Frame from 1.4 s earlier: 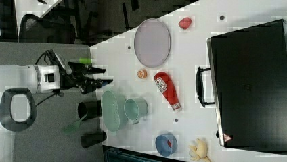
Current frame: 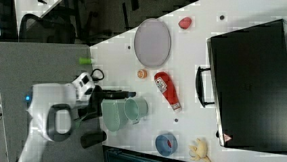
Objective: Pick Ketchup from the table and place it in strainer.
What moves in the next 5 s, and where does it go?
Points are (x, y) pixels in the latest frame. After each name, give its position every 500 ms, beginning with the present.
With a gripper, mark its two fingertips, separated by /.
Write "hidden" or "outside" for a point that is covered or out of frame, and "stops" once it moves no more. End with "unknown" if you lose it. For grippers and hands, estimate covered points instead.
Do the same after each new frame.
red ketchup bottle: (167, 90) (167, 90) (167, 90) (167, 90) (166, 90) (155, 89) (136, 88) (113, 92) (105, 99) (99, 105) (101, 107)
robot gripper: (136, 94)/(125, 95) (151, 91)/(138, 95) (165, 88)/(152, 94) (168, 89)/(156, 94) (172, 90)/(161, 94) (161, 89)/(151, 92) (142, 88)/(131, 92) (120, 92)/(109, 96) (113, 99)/(102, 102) (106, 106)/(97, 108) (105, 108)/(96, 110)

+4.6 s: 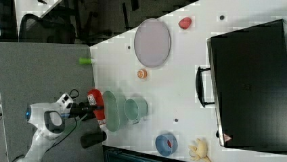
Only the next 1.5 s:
red ketchup bottle: (97, 107) (103, 107) (108, 107) (113, 107)

